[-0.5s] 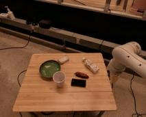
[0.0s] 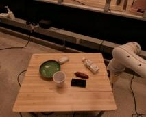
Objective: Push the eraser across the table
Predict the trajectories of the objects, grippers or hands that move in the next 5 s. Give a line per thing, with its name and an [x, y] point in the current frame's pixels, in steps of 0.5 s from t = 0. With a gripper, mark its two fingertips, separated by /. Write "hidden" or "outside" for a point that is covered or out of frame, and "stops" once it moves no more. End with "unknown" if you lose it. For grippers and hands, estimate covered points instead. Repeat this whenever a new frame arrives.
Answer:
robot's right gripper: [112, 83]/[109, 70] [112, 83]/[109, 70] [112, 83]/[109, 70] [112, 83]/[109, 70] [109, 80]/[107, 72] [99, 76]/[99, 75] [96, 77]/[95, 76] [85, 77]/[84, 76] [82, 76]/[81, 75] [79, 77]/[78, 77] [78, 78]/[77, 77]

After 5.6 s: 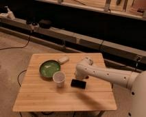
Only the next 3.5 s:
black rectangular eraser: [78, 84] [77, 88] [77, 93] [76, 99] [76, 103] [76, 104] stops
robot's right gripper: [79, 80]/[78, 79] [77, 83]/[76, 83] [76, 88]/[76, 88] [76, 94]/[75, 94] [76, 99]/[75, 98] [77, 99]/[75, 99] [81, 100]/[71, 98] [84, 100]/[69, 97]

